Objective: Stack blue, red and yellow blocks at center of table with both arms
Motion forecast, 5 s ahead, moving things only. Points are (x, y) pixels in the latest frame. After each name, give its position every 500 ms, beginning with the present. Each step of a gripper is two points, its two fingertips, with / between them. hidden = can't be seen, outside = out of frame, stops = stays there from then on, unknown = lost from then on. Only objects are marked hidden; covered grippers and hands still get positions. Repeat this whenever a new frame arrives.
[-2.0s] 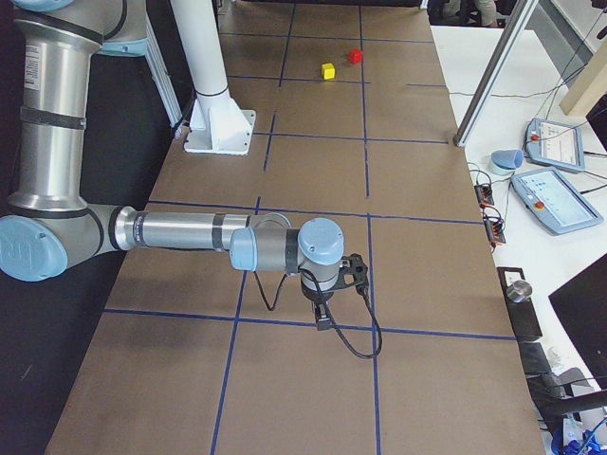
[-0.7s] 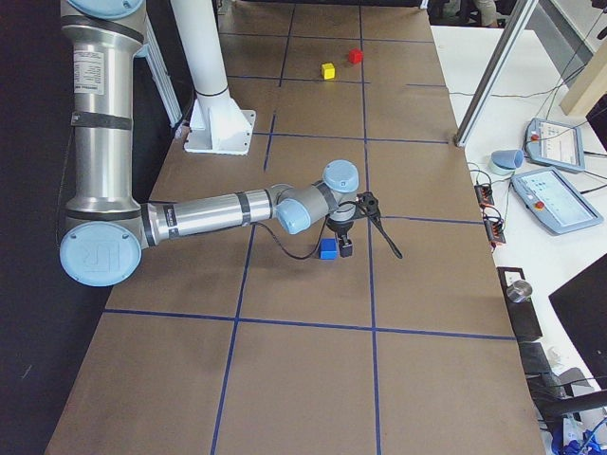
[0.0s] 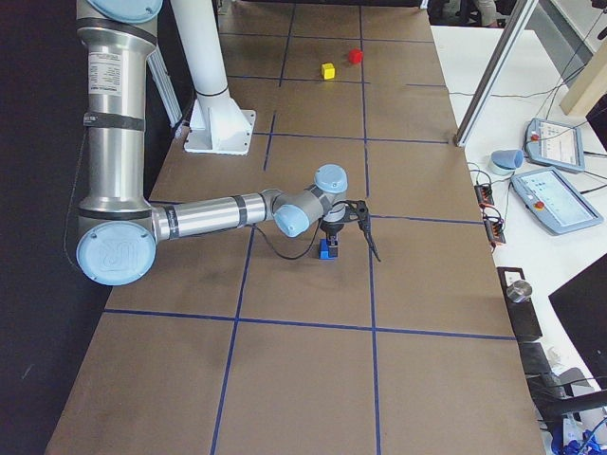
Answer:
blue block: (328, 248) (328, 248) (330, 243) (336, 227) (336, 192) (334, 146) (333, 130) (332, 130) (332, 130) hidden hidden
robot's right gripper: (331, 232)/(333, 256) (324, 238)/(327, 260) (326, 240)/(328, 256) (336, 210)/(338, 223) (340, 156)/(340, 166) (334, 130)/(333, 138) (331, 128)/(330, 136) (332, 121)/(331, 135) (350, 115)/(350, 130) (366, 148)/(372, 167) (353, 214)/(366, 237)

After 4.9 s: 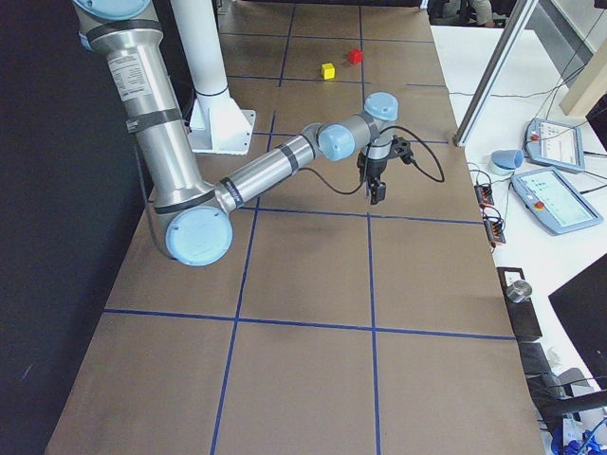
red block: (355, 56) (355, 56) (355, 56) (355, 56) (355, 56) (355, 56) (355, 56) (355, 58) (357, 62) (354, 70) (343, 89)
robot's left gripper: outside outside (348, 11)/(340, 19) (357, 35)/(346, 41) (358, 42)/(346, 48) (361, 44)/(349, 50) (359, 50)/(347, 55) (357, 54)/(348, 59) (363, 54)/(356, 58) (359, 69)/(356, 74) (347, 93)/(348, 99)
robot's right gripper: (360, 194)/(372, 215) (321, 266)/(335, 294) (302, 289)/(311, 321) stops

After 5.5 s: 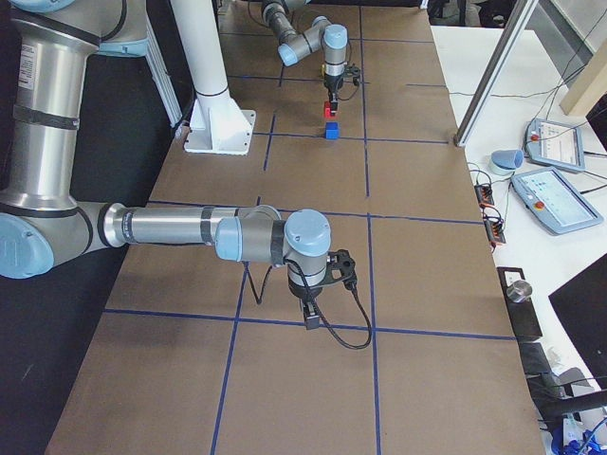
robot's left gripper: (330, 111)/(331, 119) (330, 117)/(331, 125) (330, 119)/(330, 127) (331, 119)/(330, 128) (332, 119)/(331, 128) (335, 118)/(335, 126) (335, 118)/(334, 127) (335, 116)/(334, 128) (342, 103)/(342, 116) (344, 69)/(340, 79) (331, 52)/(332, 63)

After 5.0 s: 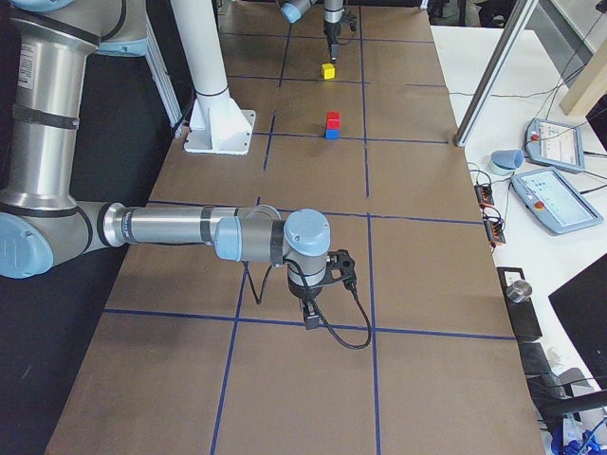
yellow block: (328, 71) (328, 71) (328, 71) (329, 73) (331, 78) (333, 83) (335, 91) (336, 101) (336, 110) stops
robot's left gripper: (331, 51)/(332, 63) (330, 53)/(334, 63) (325, 61)/(329, 72) (324, 66)/(328, 77) (325, 69)/(327, 77) (329, 78)/(330, 85) (332, 92)/(331, 99) (332, 102)/(331, 110) (332, 110)/(330, 118) stops

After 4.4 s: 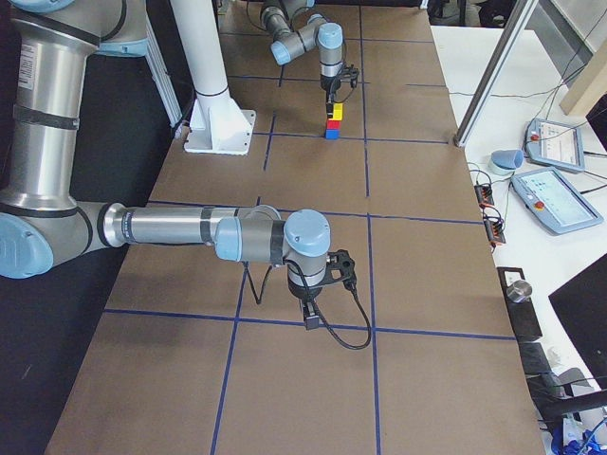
robot's left gripper: (331, 110)/(330, 118) (331, 109)/(329, 118) (330, 109)/(329, 118) (331, 107)/(329, 118) (332, 92)/(330, 105) (341, 57)/(336, 69) (344, 21)/(338, 32) outside/(331, 1) outside stops

